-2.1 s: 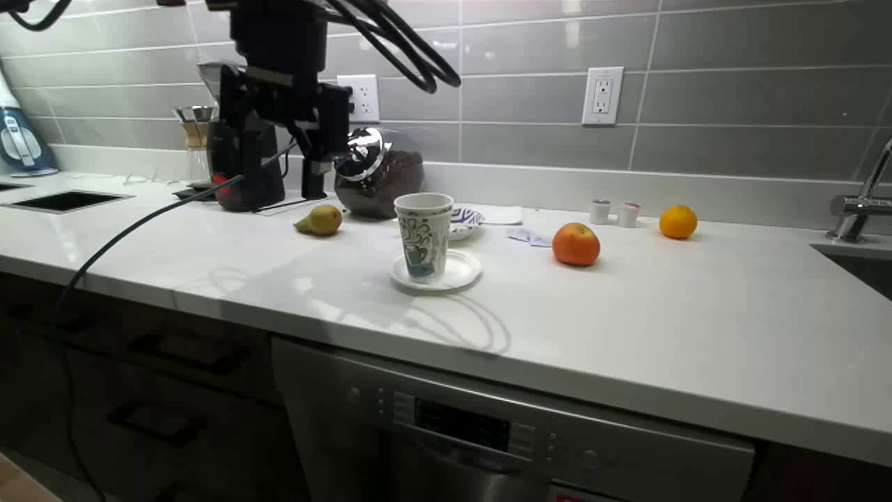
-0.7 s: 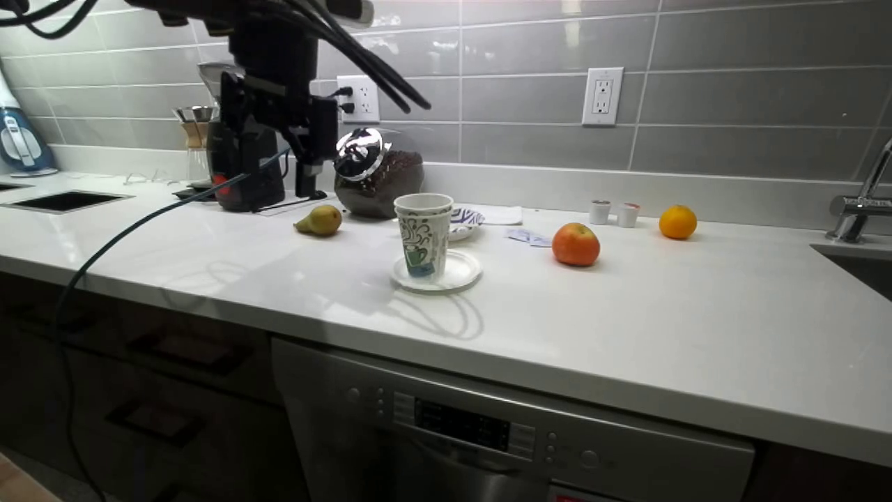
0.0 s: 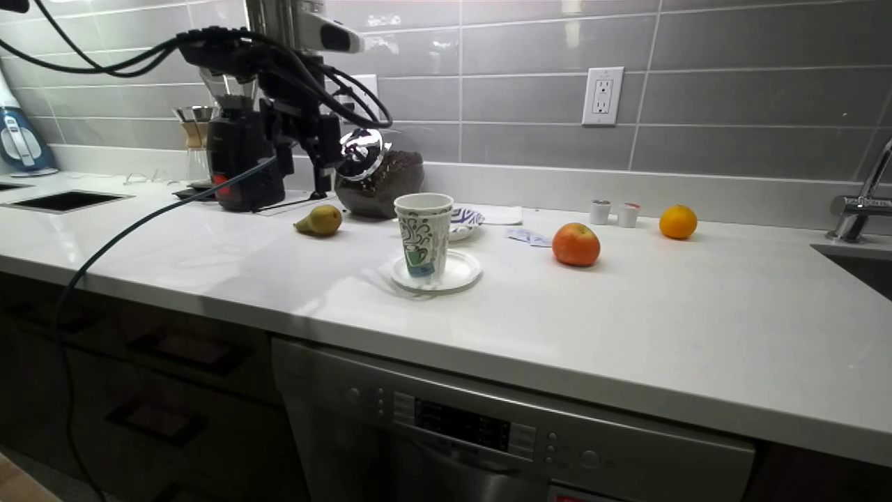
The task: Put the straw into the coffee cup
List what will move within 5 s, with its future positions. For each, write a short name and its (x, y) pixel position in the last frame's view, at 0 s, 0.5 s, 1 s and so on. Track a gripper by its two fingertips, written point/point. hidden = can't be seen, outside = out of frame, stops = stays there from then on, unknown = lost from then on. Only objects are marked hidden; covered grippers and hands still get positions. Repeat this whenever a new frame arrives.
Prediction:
white paper-wrapped straw: hidden hidden hidden hidden hidden hidden hidden (431, 209) (434, 198) (443, 183) (442, 162)
gripper: (323, 191)/(289, 175) (373, 199)/(344, 186) (377, 208)/(351, 197) (382, 207)/(356, 196) (395, 205)/(374, 197) (407, 217)/(394, 209) (409, 219)/(403, 215) (411, 219)/(408, 216) (413, 208)/(412, 208) (420, 190)/(420, 189) (433, 173)/(433, 173)

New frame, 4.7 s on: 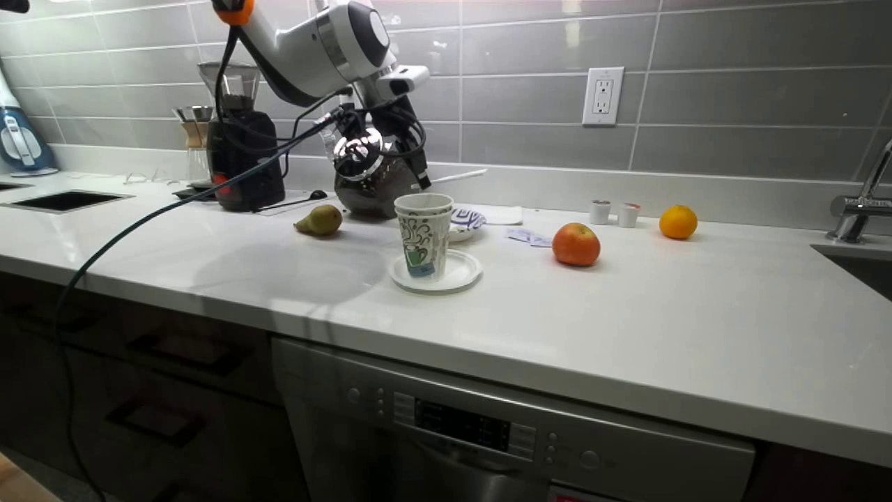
white paper-wrapped straw: (447, 179) (440, 154) (431, 132) (422, 118) (416, 107) (415, 96) (414, 116) (404, 130) (399, 144) (401, 177) (413, 204)
gripper: (426, 186)/(425, 186) (426, 165)/(426, 165) (402, 132)/(402, 132) (394, 117)/(394, 117) (380, 89)/(381, 88) (387, 69)/(388, 69) (393, 95)/(394, 95) (378, 98)/(379, 98) (380, 108)/(381, 108) (382, 142)/(383, 142) (390, 176)/(391, 176)

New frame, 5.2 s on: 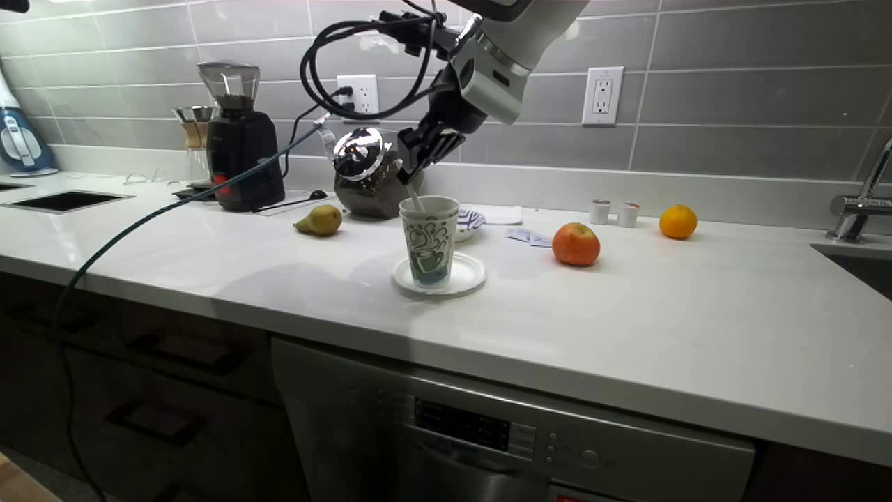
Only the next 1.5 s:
gripper: (403, 184)/(404, 184) (404, 188)/(416, 183) (402, 138)/(420, 124) (376, 59)/(379, 57)

